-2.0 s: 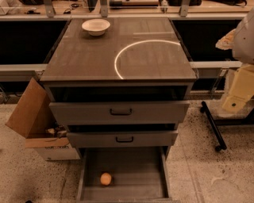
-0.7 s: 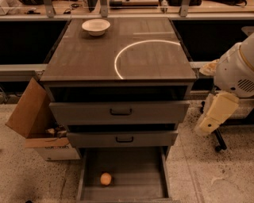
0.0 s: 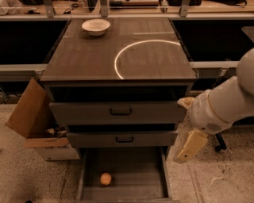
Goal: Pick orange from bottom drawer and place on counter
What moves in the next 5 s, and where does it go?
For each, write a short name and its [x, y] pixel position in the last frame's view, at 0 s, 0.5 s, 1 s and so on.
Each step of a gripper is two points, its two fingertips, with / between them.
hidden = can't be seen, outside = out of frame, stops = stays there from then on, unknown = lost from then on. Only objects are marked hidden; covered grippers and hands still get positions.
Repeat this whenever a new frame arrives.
robot gripper with beige fingers: [178, 102]/[176, 160] [157, 129]/[152, 183] [151, 135]/[145, 186] [146, 142]/[140, 191] [135, 156]/[129, 201] [128, 164]/[121, 201] [127, 165]/[119, 201] [125, 165]/[117, 201] [122, 166]/[114, 201] [119, 164]/[113, 199] [116, 161]/[111, 197]

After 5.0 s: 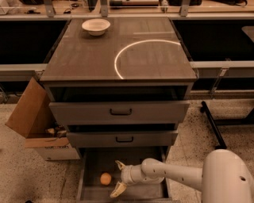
orange: [106, 179] [106, 179] [106, 179] [106, 179] [106, 179] [106, 179] [108, 180] [115, 180] [124, 180] [125, 176] [127, 172]
robot gripper with beige fingers: [116, 161]/[111, 197] [113, 159]/[109, 194] [110, 160]/[106, 193] [107, 163]/[104, 191] [103, 165]/[101, 189] [102, 171]/[101, 185] [103, 174]/[103, 187] [109, 174]/[109, 187] [118, 172]/[119, 187] [119, 169]/[120, 184] [120, 165]/[122, 181]

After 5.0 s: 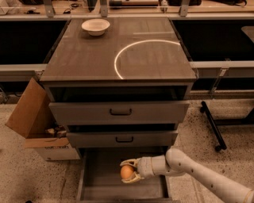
orange: [127, 172] [128, 168] [130, 162] [133, 151] [136, 143] [140, 135] [150, 118] [153, 108] [156, 98] [154, 77] [150, 63]
robot gripper with beige fingers: [120, 165]/[122, 181] [121, 160]/[123, 177] [122, 155]/[125, 172] [125, 144]/[128, 162] [127, 136]/[131, 154] [130, 128]/[135, 146] [140, 110]/[144, 129] [142, 99]/[146, 119] [145, 88]/[148, 108] [145, 68]/[146, 86] [143, 54]/[141, 71]

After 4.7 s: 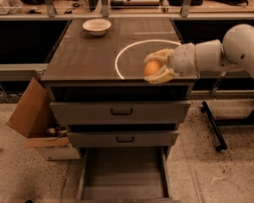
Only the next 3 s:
orange: [154, 70] [149, 60] [146, 53] [144, 50] [143, 47] [143, 47] [142, 49]
robot gripper with beige fingers: [145, 61]/[145, 79] [142, 51]/[139, 67] [140, 44]/[135, 58] [140, 41]/[134, 54] [140, 39]/[133, 51] [145, 35]/[134, 52] [156, 27]/[135, 60]

